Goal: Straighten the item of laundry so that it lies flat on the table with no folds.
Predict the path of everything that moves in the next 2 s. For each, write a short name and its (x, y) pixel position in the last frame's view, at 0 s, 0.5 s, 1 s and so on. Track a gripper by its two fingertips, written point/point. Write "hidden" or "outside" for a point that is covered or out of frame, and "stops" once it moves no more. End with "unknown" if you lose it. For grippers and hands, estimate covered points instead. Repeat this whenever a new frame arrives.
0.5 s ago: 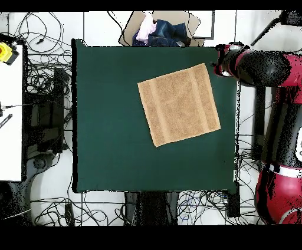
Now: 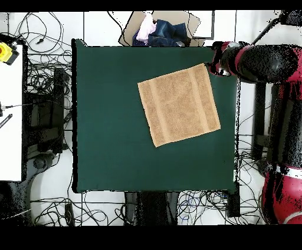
gripper: (209, 61)/(213, 50) (230, 69)/(234, 55) (244, 77)/(247, 61) (219, 85)/(220, 69) (194, 86)/(196, 72)

